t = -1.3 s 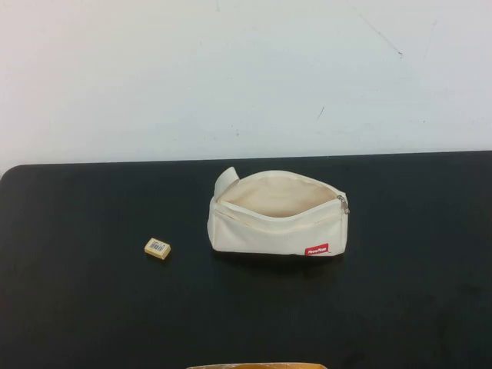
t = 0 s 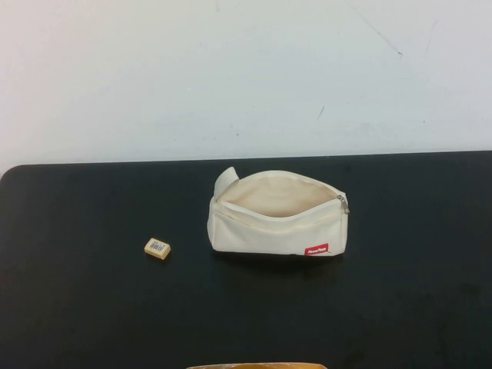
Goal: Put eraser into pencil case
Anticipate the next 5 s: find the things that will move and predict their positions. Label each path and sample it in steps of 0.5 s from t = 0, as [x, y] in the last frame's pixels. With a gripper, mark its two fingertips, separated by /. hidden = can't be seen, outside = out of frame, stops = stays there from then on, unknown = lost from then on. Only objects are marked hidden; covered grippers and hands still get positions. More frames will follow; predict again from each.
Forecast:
small yellow eraser: [158, 248] [158, 248] [158, 248] [158, 248] [158, 248] [158, 248] [158, 248] hidden hidden hidden [281, 171]
robot's left gripper: outside outside outside [9, 206]/[9, 206] [123, 224]/[133, 228] [148, 235]/[178, 249] [150, 246]/[178, 261] [153, 250]/[170, 259] [153, 192]/[158, 195] [283, 114]/[289, 116] [278, 139]/[299, 151]

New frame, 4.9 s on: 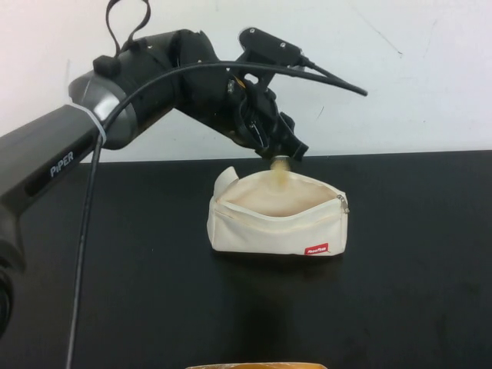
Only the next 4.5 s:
robot's left gripper: [283, 141]/[296, 149] [251, 70]/[255, 73] outside outside [132, 285]/[132, 285] outside outside outside outside outside

